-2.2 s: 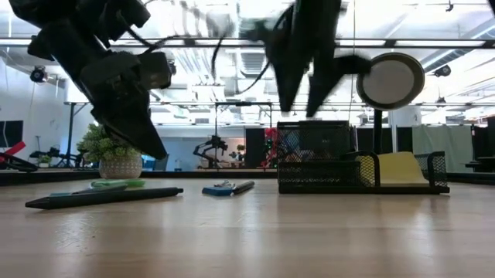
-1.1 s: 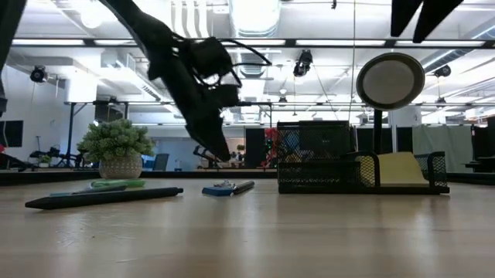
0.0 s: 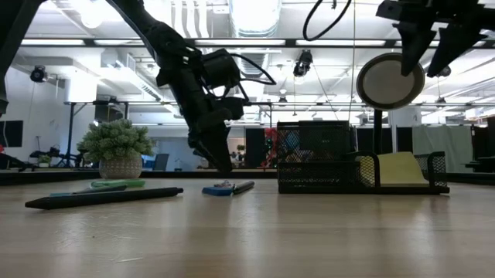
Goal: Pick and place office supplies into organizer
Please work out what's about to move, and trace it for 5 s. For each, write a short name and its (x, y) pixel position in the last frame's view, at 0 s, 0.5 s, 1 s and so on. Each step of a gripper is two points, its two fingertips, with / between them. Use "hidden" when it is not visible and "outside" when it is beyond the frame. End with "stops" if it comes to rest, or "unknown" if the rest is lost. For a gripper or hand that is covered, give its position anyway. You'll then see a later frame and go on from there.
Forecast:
robot's left gripper: (225, 172)/(230, 170) (226, 172)/(230, 170) (222, 175)/(225, 173) (226, 174)/(230, 172) (224, 181)/(228, 179) (226, 182)/(230, 181) (226, 185)/(228, 185) (226, 179)/(227, 179) (224, 152)/(226, 151) (223, 166)/(234, 163) (225, 173)/(234, 171)
robot's right gripper: (405, 75)/(428, 76) (405, 79)/(427, 79) (409, 82)/(431, 82) (414, 90)/(437, 88) (414, 89)/(437, 88) (415, 89)/(438, 88) (416, 90)/(438, 87) (416, 90)/(438, 87) (418, 84)/(444, 83) (419, 83)/(442, 82) (420, 82)/(441, 80)

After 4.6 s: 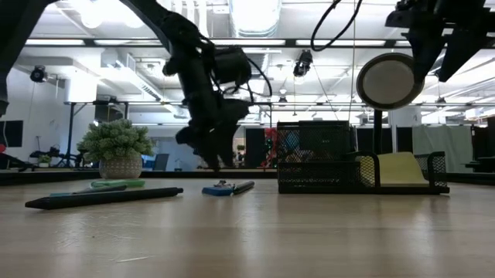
small binder clip: (222, 184) (222, 184) (222, 184) (222, 184) (222, 184) (221, 184) (224, 179) (234, 153) (257, 108) (298, 134) (311, 169)
robot's left gripper: (219, 171)/(230, 168) (221, 175)/(231, 173) (217, 179)/(226, 178) (217, 186)/(227, 185) (220, 184)/(228, 183) (216, 186)/(221, 186) (223, 185)/(225, 184) (231, 154)/(234, 153) (261, 100)/(263, 96) (302, 130)/(306, 127) (308, 151)/(316, 145)

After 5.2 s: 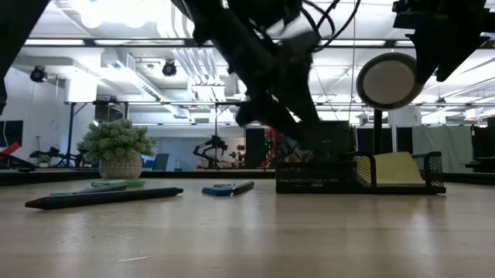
black pen: (243, 188) (243, 188) (243, 188) (243, 188) (242, 188) (241, 184) (236, 148) (231, 103) (238, 79) (251, 64) (269, 54)
blue eraser: (217, 191) (217, 191) (217, 191) (217, 191) (217, 191) (206, 191) (200, 191) stops
robot's left gripper: (304, 137)/(317, 126) (216, 131)/(228, 127) (231, 169)/(243, 167) (239, 183)/(251, 182) (237, 190)/(250, 189) (242, 192)/(243, 192) (241, 141)/(242, 140) (229, 102)/(230, 102) (234, 79)/(235, 78) (252, 64)/(253, 64) (272, 50)/(273, 49)

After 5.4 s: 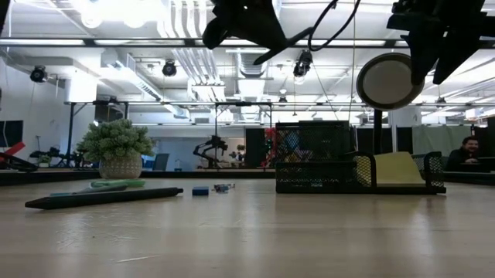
black pen: (283, 46) (297, 41) (302, 54) (294, 80) (295, 97) (296, 115) (304, 133) (319, 141) stops
robot's left gripper: (283, 47)/(284, 46) (296, 42)/(297, 41) (300, 56)/(301, 55) (293, 80)/(294, 80) (302, 104)/(303, 104) (304, 117)/(305, 116) (297, 124)/(305, 119) (281, 115)/(296, 103) (215, 105)/(229, 94) (109, 146)/(131, 147) (107, 158)/(130, 163)
robot's right gripper: (416, 84)/(435, 83) (417, 85)/(435, 83) (417, 85)/(435, 83) (417, 85)/(435, 83) (421, 86)/(440, 84) (422, 86)/(440, 84) (420, 86)/(437, 84) (420, 86)/(437, 84) (407, 85)/(424, 85) (404, 86)/(421, 87) (401, 87)/(418, 88)

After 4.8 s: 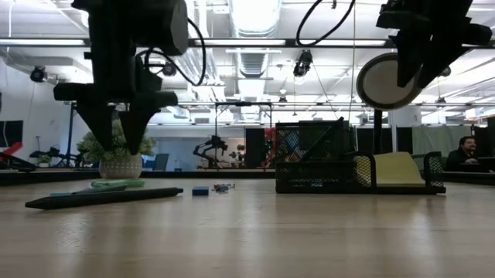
green-handled scissors: (112, 185) (111, 185) (109, 185) (108, 185) (109, 185) (110, 185) (155, 140) (249, 43) (270, 17) (299, 62) (302, 100)
robot's left gripper: (110, 150)/(134, 153) (98, 180)/(124, 183) (112, 173)/(133, 173) (105, 175)/(122, 176) (109, 187)/(126, 187) (113, 188)/(121, 189) (155, 156)/(162, 155) (260, 20)/(264, 13) outside (294, 33)/(299, 29) (301, 75)/(307, 72)
robot's right gripper: (401, 87)/(419, 88) (402, 87)/(418, 87) (400, 88)/(416, 88) (400, 89)/(416, 88) (402, 89)/(416, 89) (402, 89)/(416, 89) (402, 89)/(416, 89) (401, 89)/(416, 89) (404, 89)/(418, 89) (405, 71)/(422, 73) (411, 66)/(429, 68)

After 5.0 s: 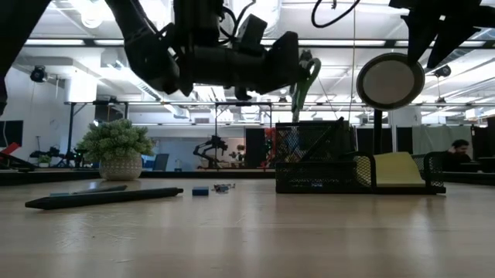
green-handled scissors: (302, 100) (317, 118) (325, 125) stops
black pen: (97, 191) (97, 191) (97, 191) (97, 191) (97, 191) (97, 191) (97, 191) (151, 152) (222, 102) (294, 61) (299, 73)
robot's left gripper: (301, 75)/(307, 72) (294, 73)/(311, 63) (216, 19)/outside (83, 114)/(102, 108) (83, 162)/(106, 160) (92, 190)/(116, 189) (94, 197)/(107, 197) (119, 188)/(121, 188) (236, 83)/(237, 82) (300, 55)/(301, 55) (300, 75)/(301, 74)
robot's right gripper: (411, 66)/(429, 68) (412, 65)/(429, 67) (403, 62)/(420, 64) (405, 63)/(423, 66) (406, 70)/(425, 73) (406, 74)/(424, 77) (405, 74)/(423, 77) (403, 73)/(421, 77) (392, 67)/(410, 71) (390, 65)/(409, 70) (394, 68)/(413, 72)

